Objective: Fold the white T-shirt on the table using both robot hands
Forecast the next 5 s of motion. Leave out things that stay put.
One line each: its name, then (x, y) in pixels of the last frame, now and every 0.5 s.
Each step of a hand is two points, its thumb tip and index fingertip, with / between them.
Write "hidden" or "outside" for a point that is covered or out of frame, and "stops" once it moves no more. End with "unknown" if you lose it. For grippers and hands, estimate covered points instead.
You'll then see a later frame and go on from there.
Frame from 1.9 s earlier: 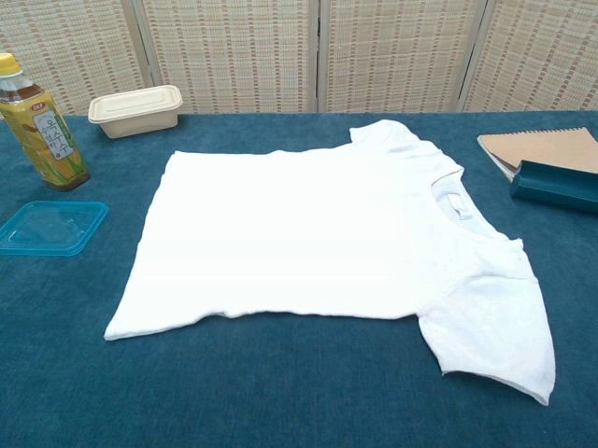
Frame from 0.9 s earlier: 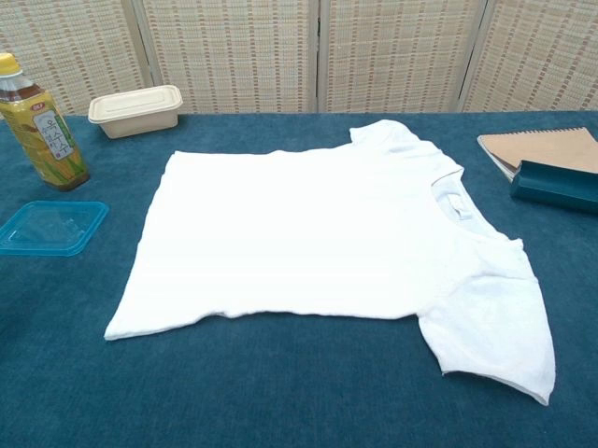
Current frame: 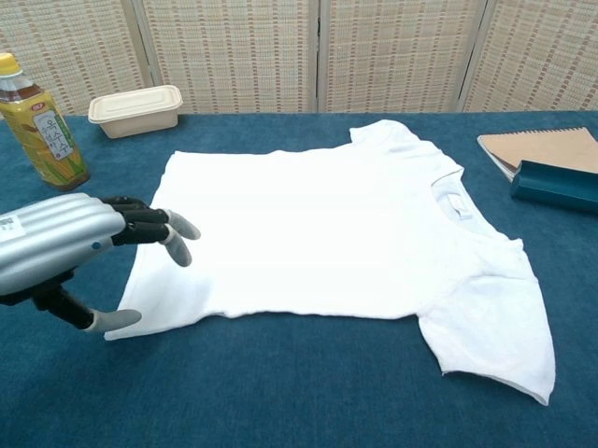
left robot hand: (139, 316)/(187, 263) (149, 333)/(192, 285) (137, 341)/(180, 294) (132, 334)/(165, 297) (132, 316)/(152, 295) (138, 290)/(150, 285) (142, 280)/(153, 276) (135, 284)/(146, 279) stops
right robot hand: outside outside outside outside outside outside outside (596, 322)/(559, 275) (569, 335)/(533, 294) (547, 334)/(509, 293) (523, 304)/(500, 290)

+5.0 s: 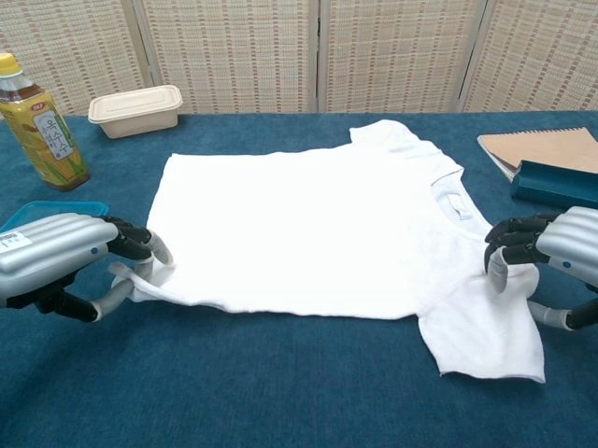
white T-shirt: (334, 241) (336, 239) (341, 240) (342, 249) (341, 273) (326, 292) (313, 297) (313, 296) (315, 290) (302, 286) (295, 282)
left robot hand: (131, 284)/(142, 279) (116, 266)/(127, 261) (50, 257)/(65, 253) (2, 267)/(7, 261) outside outside (21, 255)/(36, 252) (60, 241)/(74, 238) (105, 224)/(119, 222) stops
right robot hand: (523, 304)/(500, 290) (530, 286)/(511, 278) (567, 261)/(548, 255) outside outside outside (596, 266)/(596, 257) (586, 245)/(577, 237) (555, 218)/(535, 211) (508, 213)/(491, 206) (478, 209)/(463, 202)

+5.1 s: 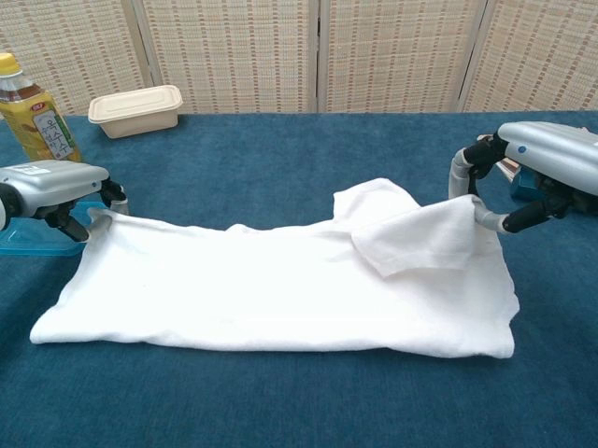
left robot hand: (106, 222)/(120, 219) (106, 213)/(121, 216) (93, 210)/(117, 169) (79, 212)/(103, 169) (68, 216)/(92, 172) (66, 219)/(90, 174) (66, 211)/(90, 165) (59, 211)/(82, 163) (53, 213)/(77, 164) (47, 209)/(72, 159) (36, 196)/(62, 142)
right robot hand: (472, 208)/(457, 202) (454, 197)/(438, 189) (450, 185)/(434, 177) (439, 198)/(424, 192) (437, 202)/(424, 197) (434, 207)/(421, 200) (434, 216)/(400, 145) (444, 242)/(399, 171) (432, 245)/(405, 207) (418, 225)/(411, 208) (409, 188)/(412, 177)

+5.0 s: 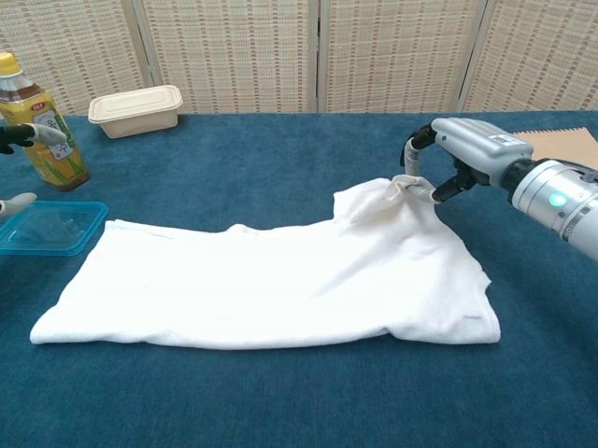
left robot hand: (36, 196)/(62, 142) (17, 190)/(47, 132) (4, 186)/(36, 126) (6, 190)/(39, 128) (3, 195)/(38, 133) (2, 198)/(37, 135) (1, 199)/(35, 134) (3, 198)/(38, 134) (10, 196)/(45, 134) (20, 194)/(60, 138) (35, 210)/(84, 158)
right robot hand: (409, 188)/(412, 177) (393, 191)/(380, 155) (414, 187)/(384, 122) (502, 286)/(481, 248) (516, 338)/(496, 303) (501, 346)/(484, 315) (488, 335)/(483, 317) (500, 326)/(502, 315) (529, 336)/(494, 282) (566, 282)/(486, 152) (594, 185)/(531, 36)

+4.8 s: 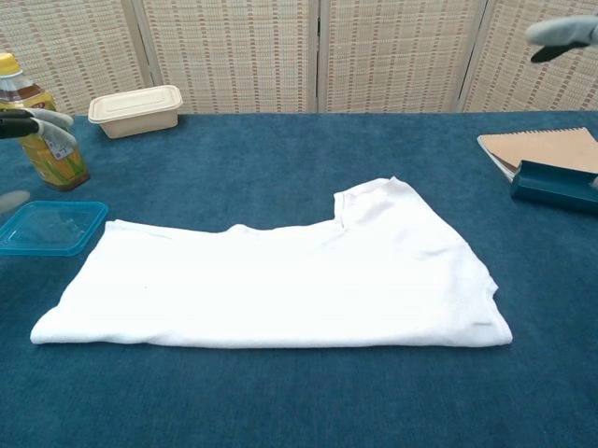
white T-shirt: (288, 279) (288, 279) (288, 279) (288, 279) (288, 279) (288, 279) (289, 278) (286, 277) (236, 263) (195, 256) (201, 252)
left robot hand: (28, 195)/(75, 144) (45, 232)/(97, 180) (47, 251)/(106, 202) (59, 267)/(120, 220) (82, 273)/(140, 227) (93, 270)/(142, 235) (111, 264)/(131, 251) (109, 253)/(124, 245) (36, 205)/(50, 197) (0, 176)/(5, 166) (55, 168)/(66, 157)
right robot hand: (592, 183)/(528, 35) (596, 189)/(537, 36) (596, 193)/(541, 40) (596, 195)/(545, 44) (596, 196)/(554, 42) (596, 194)/(570, 41) (596, 192)/(576, 38) (596, 188)/(580, 33) (596, 173)/(569, 19) (596, 159)/(570, 5) outside

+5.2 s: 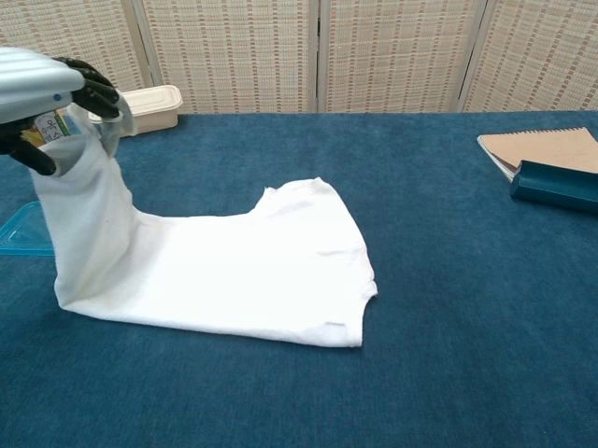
white T-shirt: (211, 250) (249, 258) (259, 266) (264, 269) stops
left robot hand: (92, 164)/(110, 154) (211, 174)/(227, 167) (278, 208)/(291, 203) (313, 228)/(326, 217) (334, 242)/(362, 206) (320, 253)/(373, 171) (300, 256)/(317, 193) (333, 259)/(313, 237) (353, 308)/(332, 279) (223, 257)/(231, 199) (68, 217)/(102, 132)

